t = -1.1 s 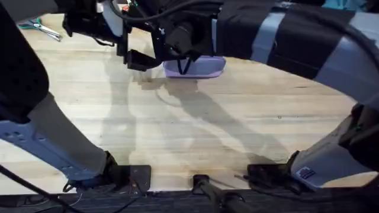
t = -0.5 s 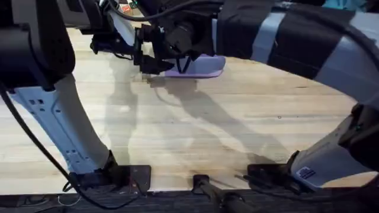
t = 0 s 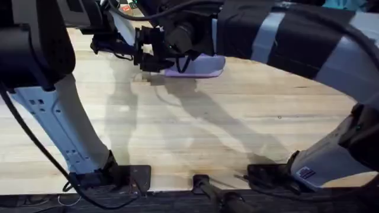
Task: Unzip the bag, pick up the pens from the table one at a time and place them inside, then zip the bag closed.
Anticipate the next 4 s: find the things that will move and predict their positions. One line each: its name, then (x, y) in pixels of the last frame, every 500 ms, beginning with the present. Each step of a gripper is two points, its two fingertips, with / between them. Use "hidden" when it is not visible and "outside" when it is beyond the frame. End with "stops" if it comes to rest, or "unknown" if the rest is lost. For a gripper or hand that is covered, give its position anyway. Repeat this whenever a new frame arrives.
robot's left gripper: (173, 45)/(174, 60) (174, 53)/(174, 53) (174, 53)/(174, 53) (175, 53)/(175, 53) (176, 53)/(176, 53) (177, 54)/(177, 54) (175, 54)/(175, 54) (175, 51)/(175, 57) (172, 52)/(173, 68)
robot's right gripper: (169, 46)/(169, 46) (174, 47)/(174, 47) (203, 42)/(203, 42) (223, 40)/(223, 40) (237, 42)/(237, 42) (236, 66)/(236, 66) (238, 49)/(266, 52) (239, 40)/(273, 33) (238, 41)/(272, 33)

